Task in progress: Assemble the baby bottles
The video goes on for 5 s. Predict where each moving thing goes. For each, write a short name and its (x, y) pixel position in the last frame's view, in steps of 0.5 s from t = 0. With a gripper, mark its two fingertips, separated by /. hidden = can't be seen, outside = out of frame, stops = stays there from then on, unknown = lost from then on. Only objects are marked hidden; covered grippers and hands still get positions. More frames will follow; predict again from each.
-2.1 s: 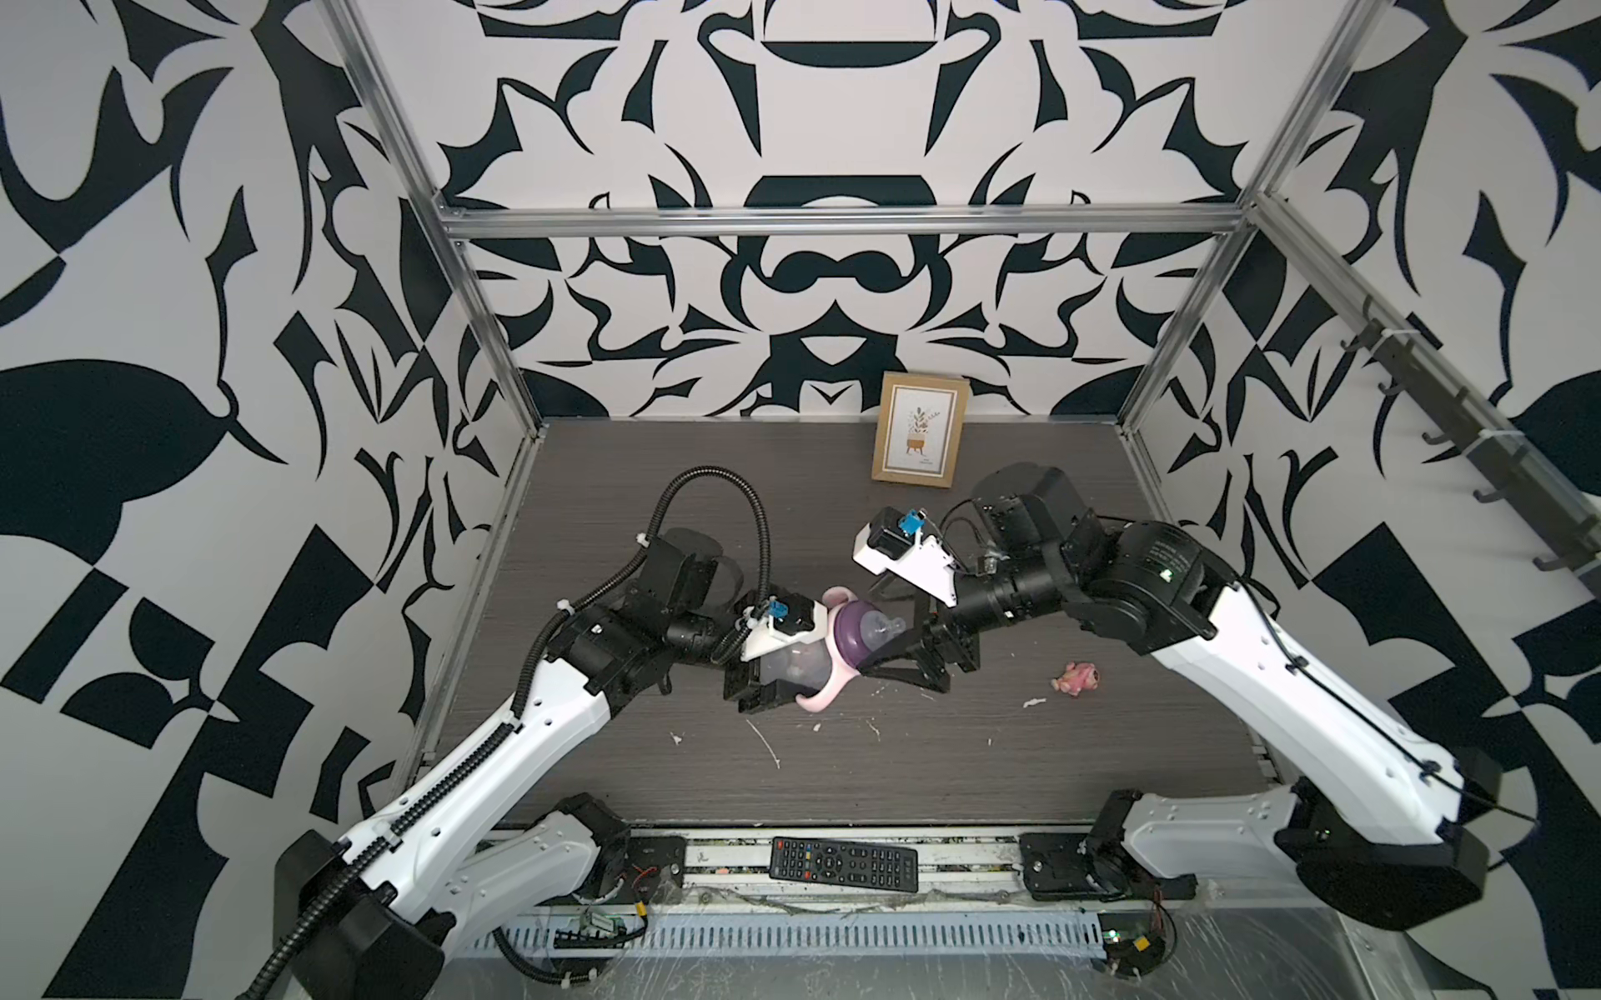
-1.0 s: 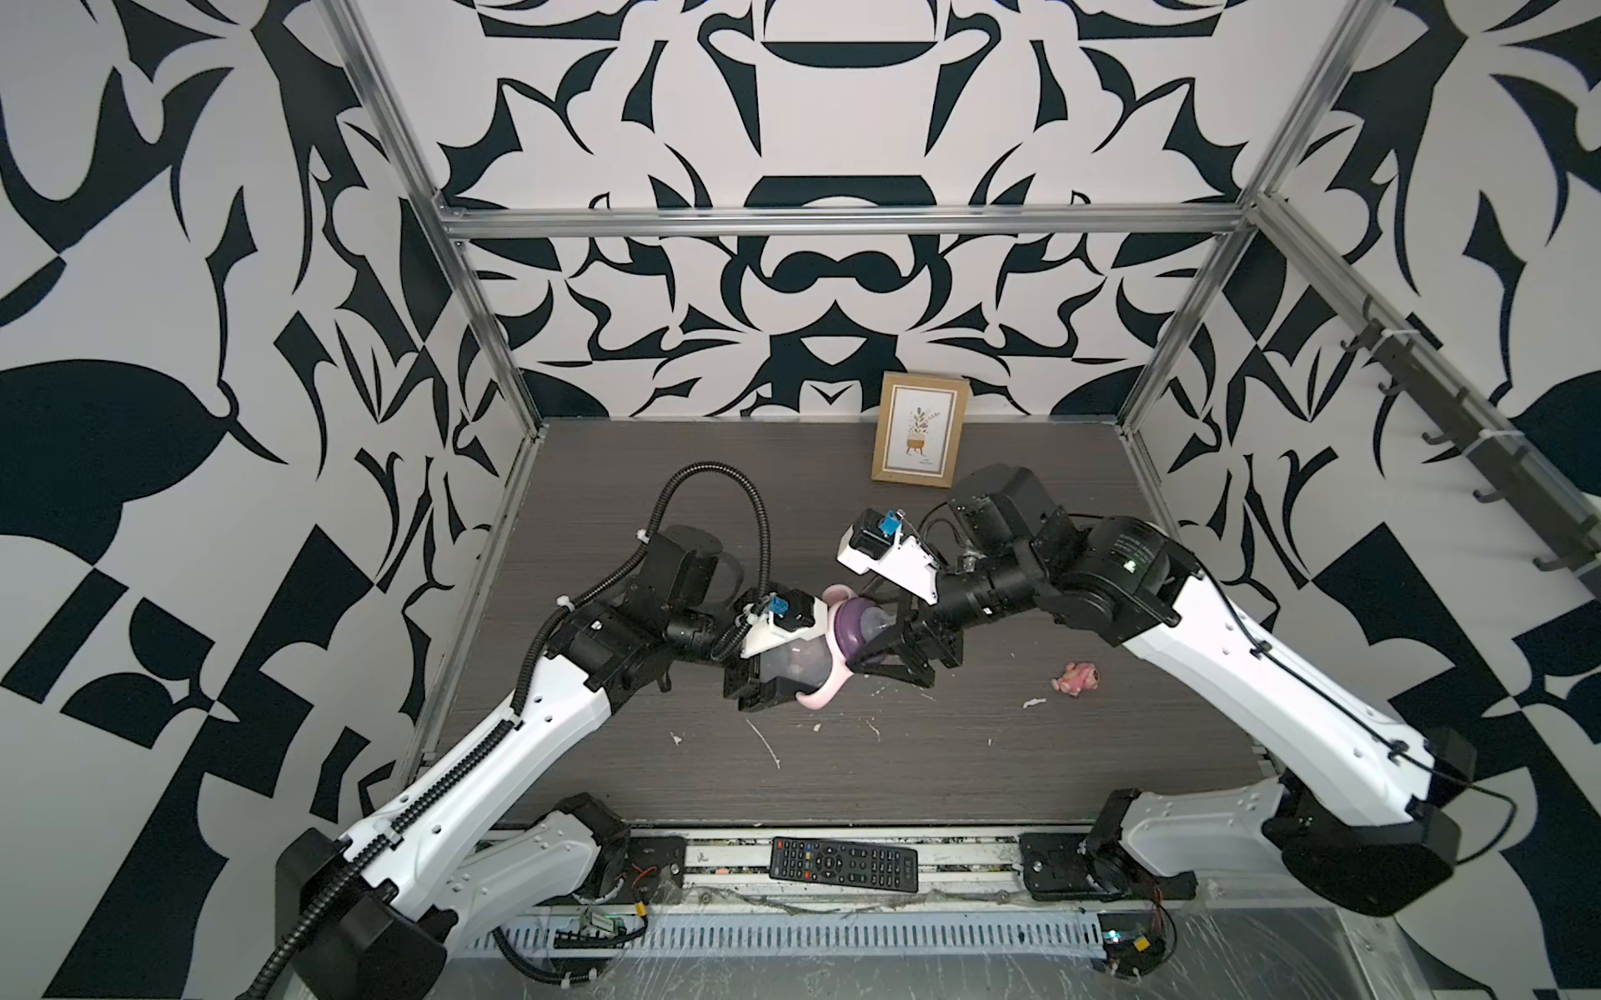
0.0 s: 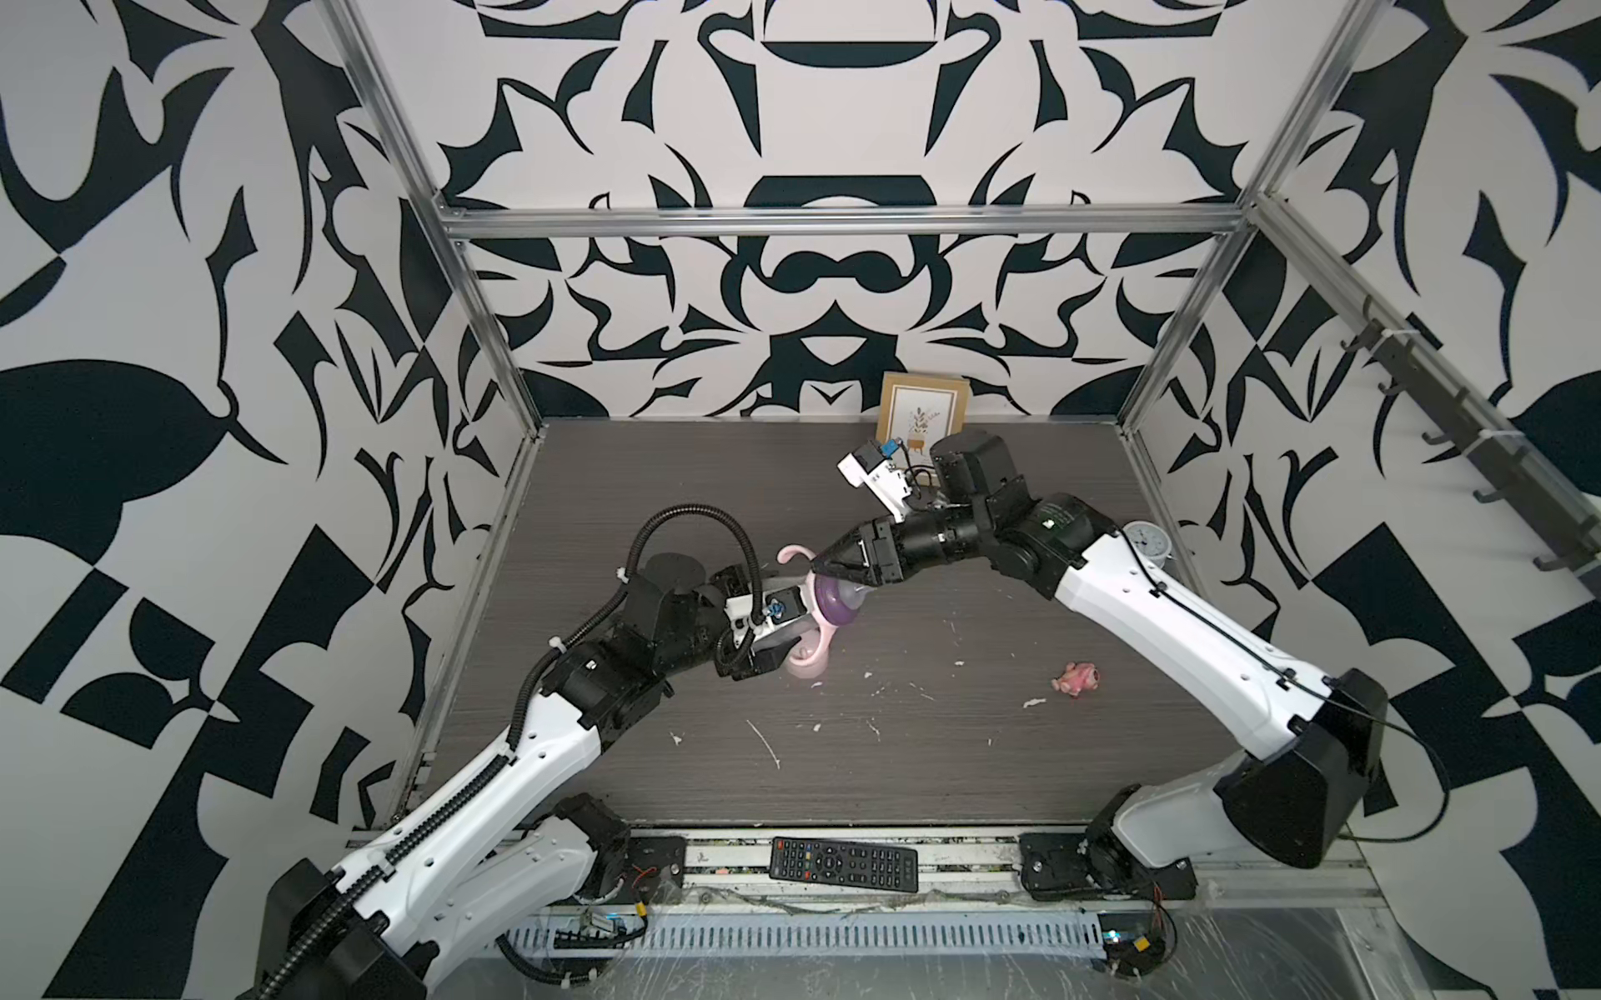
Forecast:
clear baby bottle with pink handles: (796, 612) (799, 623) (800, 624) (795, 620) (789, 611) (786, 601) (795, 593) (846, 581) (869, 579) stops
purple collar with nipple: (841, 595) (847, 604) (850, 602) (845, 596) (835, 587) (827, 580) (835, 570) (864, 551) stops
left gripper: (803, 640)/(783, 587) (806, 654)/(790, 598) (809, 656)/(793, 599) (807, 650)/(786, 594) (798, 644)/(774, 589) (791, 640)/(766, 584) (798, 635)/(768, 581) (794, 615)/(761, 575) (783, 607)/(750, 576) stops
right gripper: (810, 565)/(848, 587) (836, 604)/(860, 587) (837, 624)/(857, 581) (819, 621)/(847, 574) (809, 606)/(834, 566) (804, 594)/(822, 560) (807, 579)/(833, 552) (844, 561)/(872, 543) stops

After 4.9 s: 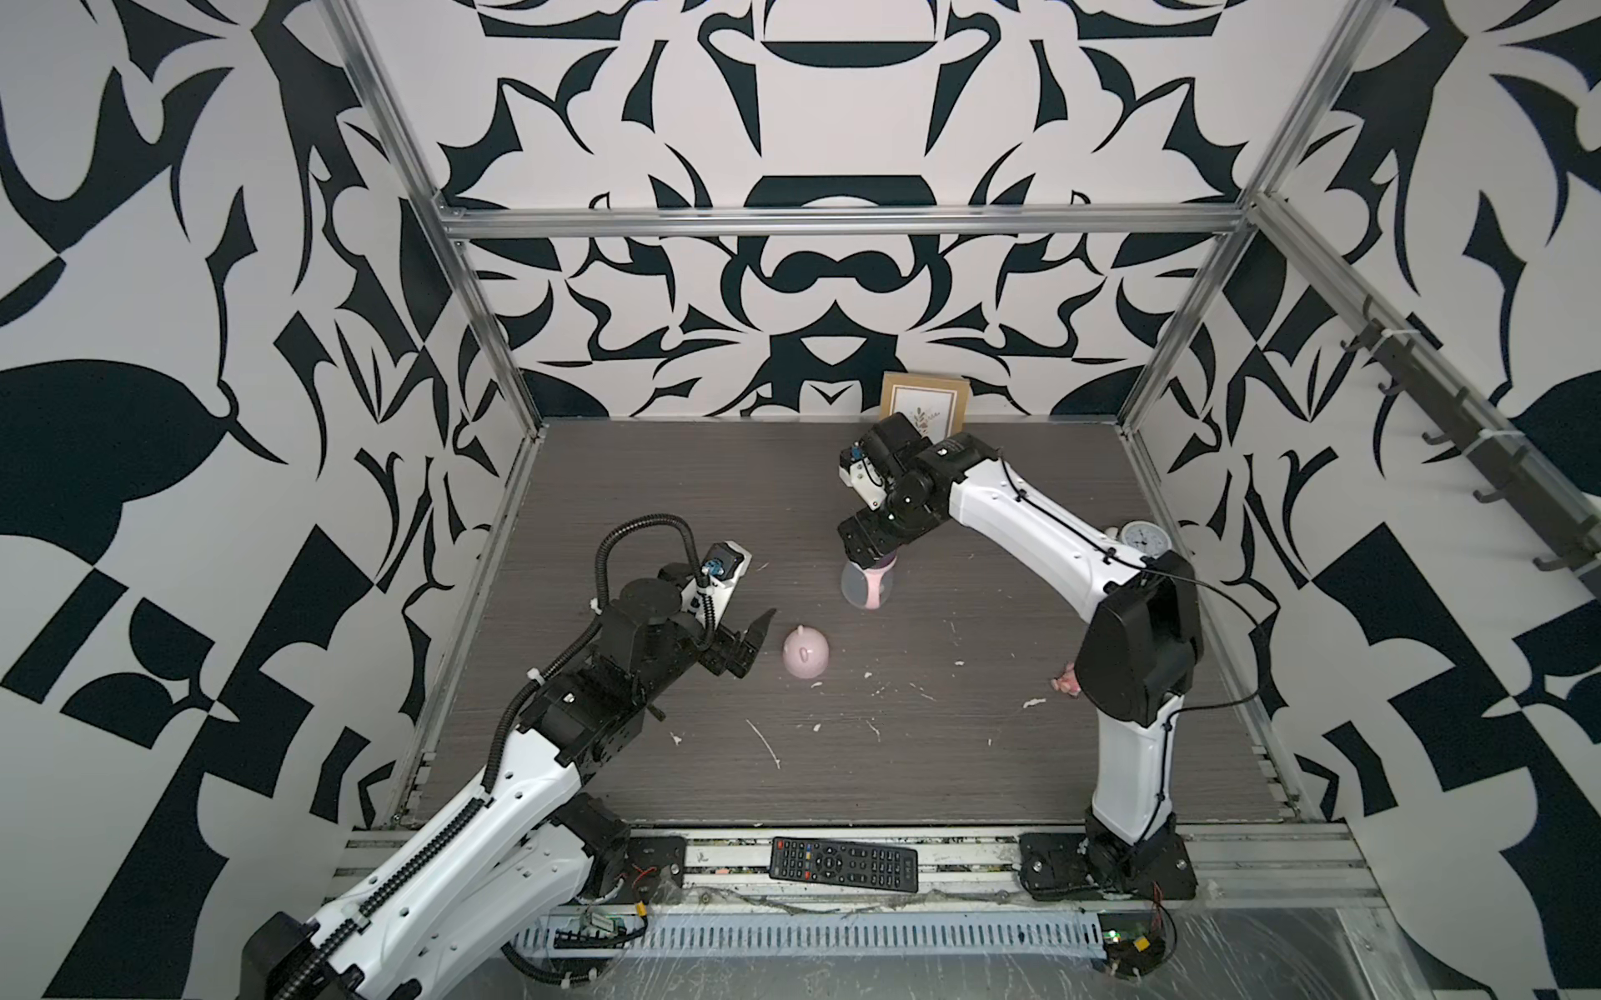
pink bottle cap: (805, 652) (805, 652) hidden hidden (805, 652) (809, 651) (789, 594) (859, 516) (877, 513) (876, 530) (876, 535)
left gripper: (773, 610)/(745, 582) (755, 601)/(729, 587) (723, 595)/(700, 607) (723, 596)/(700, 609) (724, 597)/(702, 610) (725, 601)/(703, 612) stops
right gripper: (848, 550)/(883, 537) (830, 599)/(846, 596) (791, 700)/(771, 667) (788, 686)/(769, 651) (787, 673)/(772, 638) (791, 668)/(776, 631) (773, 610)/(762, 574) (840, 521)/(864, 506) (858, 516)/(892, 505) (858, 532)/(893, 520) (858, 537)/(893, 525)

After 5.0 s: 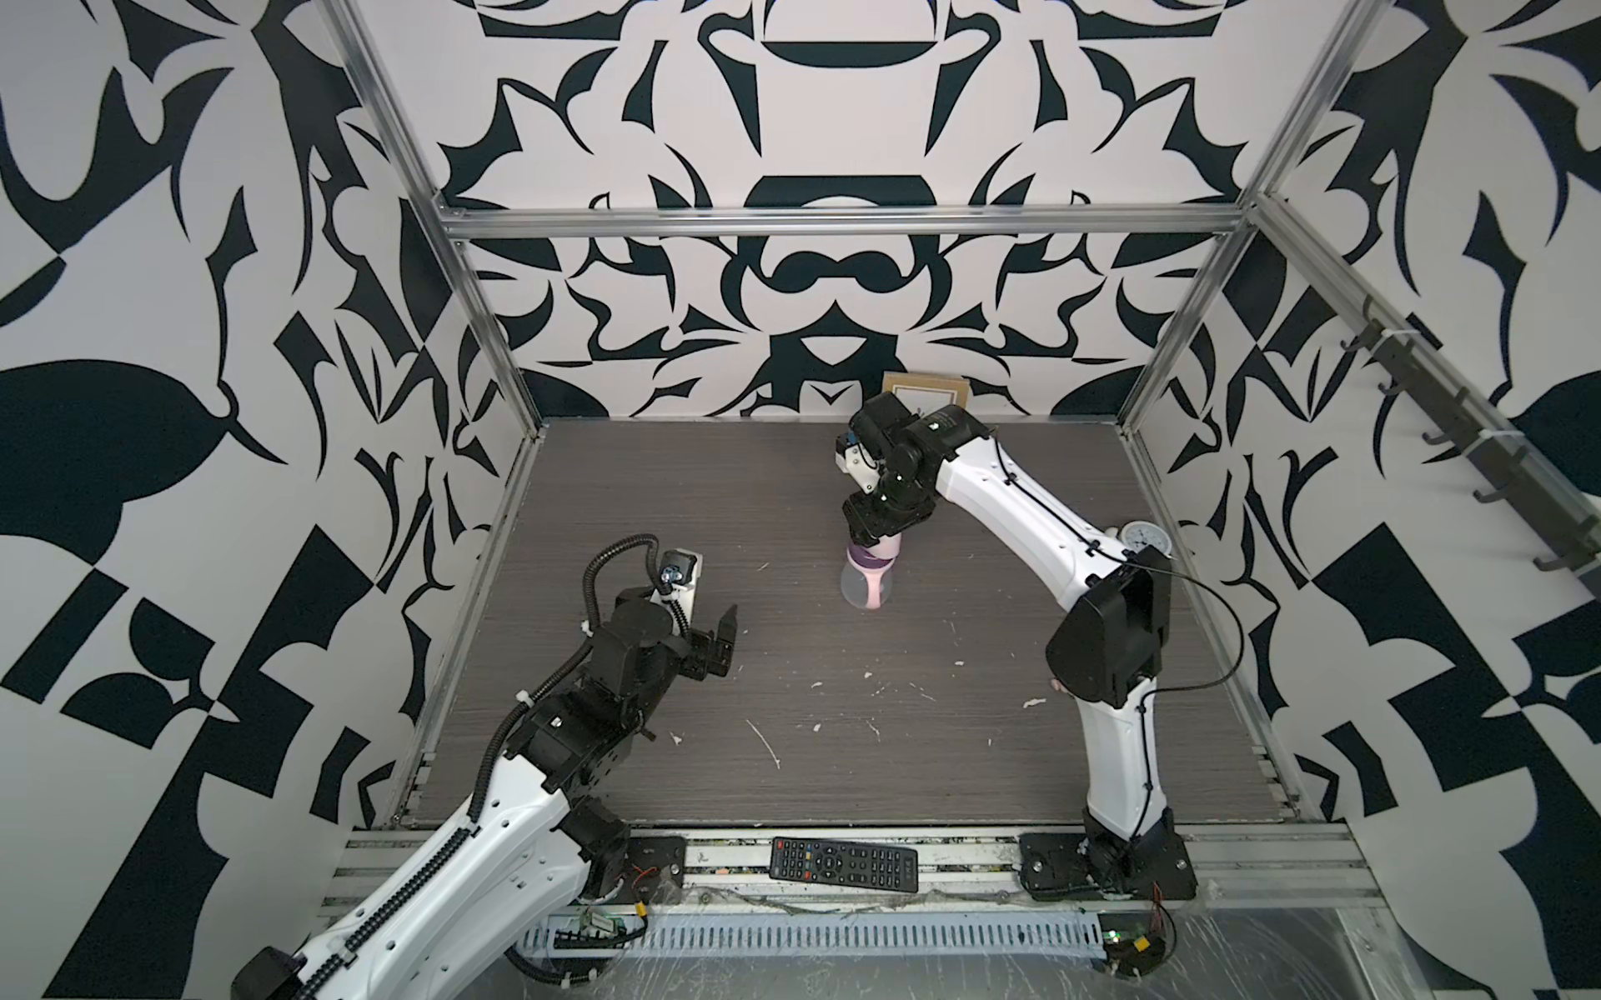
left gripper: (735, 605)/(715, 612) (735, 605)/(715, 612) (735, 605)/(715, 612) (735, 605)/(715, 612) (741, 605)/(721, 611) (784, 568)/(763, 567) (823, 539)/(807, 527) (835, 545)/(825, 525) (849, 550)/(840, 525) stops
right gripper: (858, 537)/(893, 525) (852, 546)/(890, 530) (850, 547)/(888, 530) (850, 547)/(888, 530) (849, 536)/(885, 522) (852, 518)/(886, 524) (860, 513)/(892, 540) (865, 516)/(897, 550) (868, 517)/(900, 555) stops

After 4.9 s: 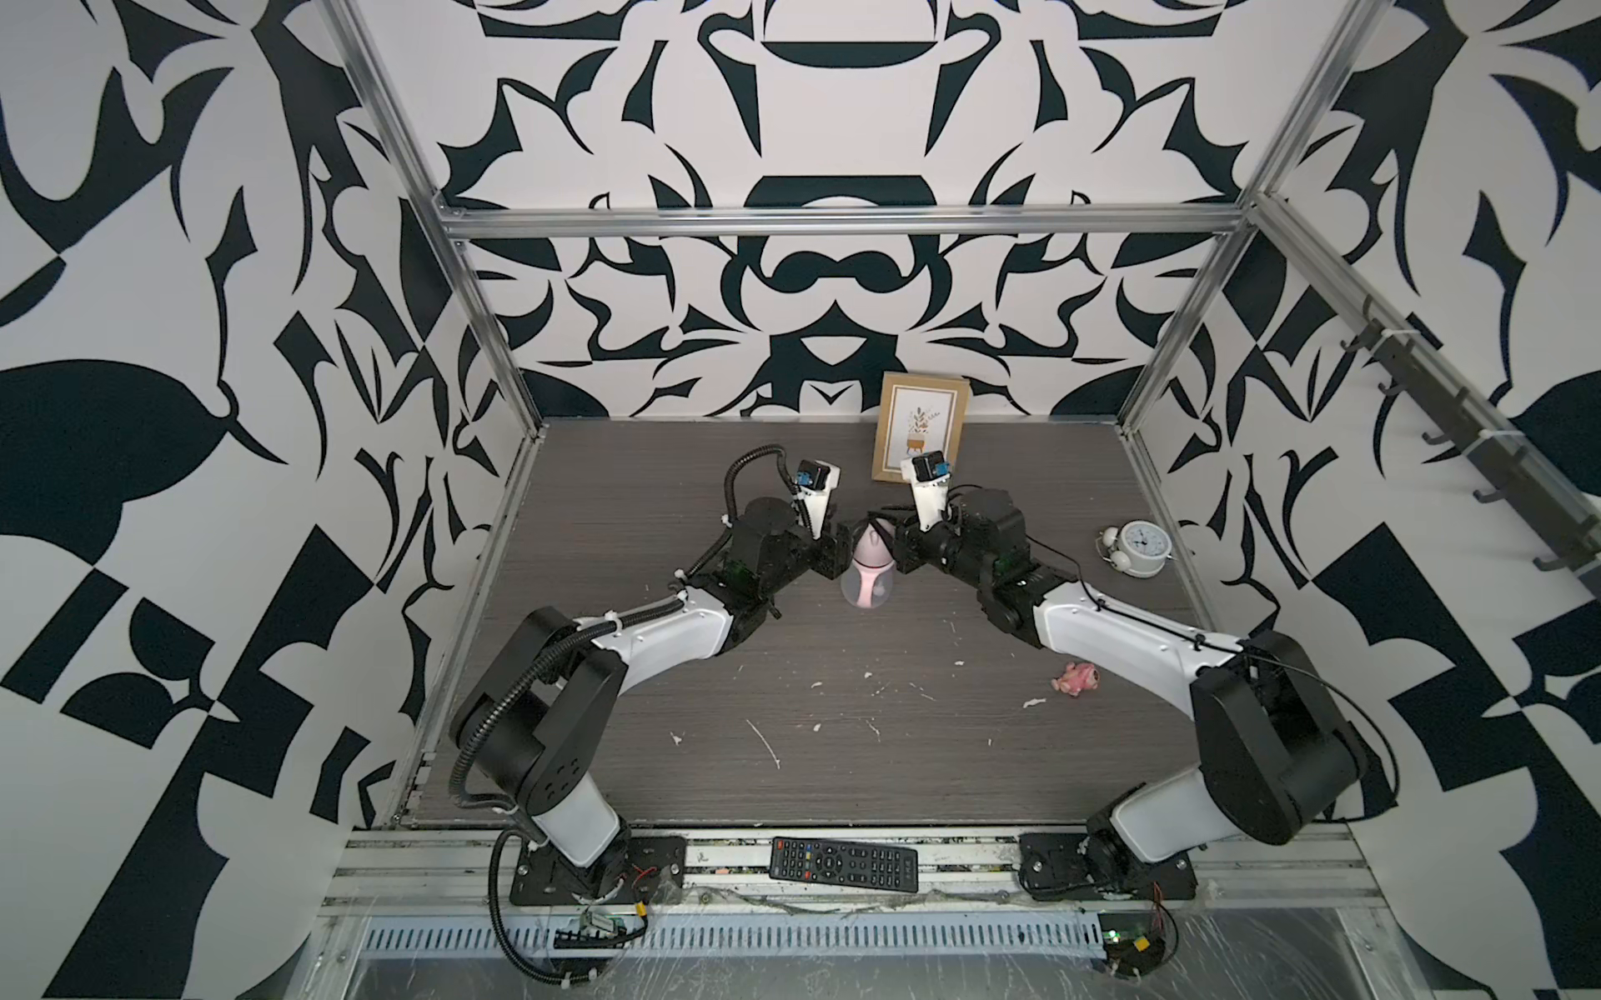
left gripper: (850, 547)/(841, 522) (840, 544)/(829, 522) (815, 542)/(804, 525) (744, 560)/(738, 542) (674, 598)/(667, 568) stops
right gripper: (868, 515)/(898, 565) (862, 518)/(892, 563) (858, 518)/(887, 551) (891, 501)/(914, 530) (989, 522)/(994, 556) (1004, 571)/(1002, 605) (1006, 578)/(1001, 617) stops

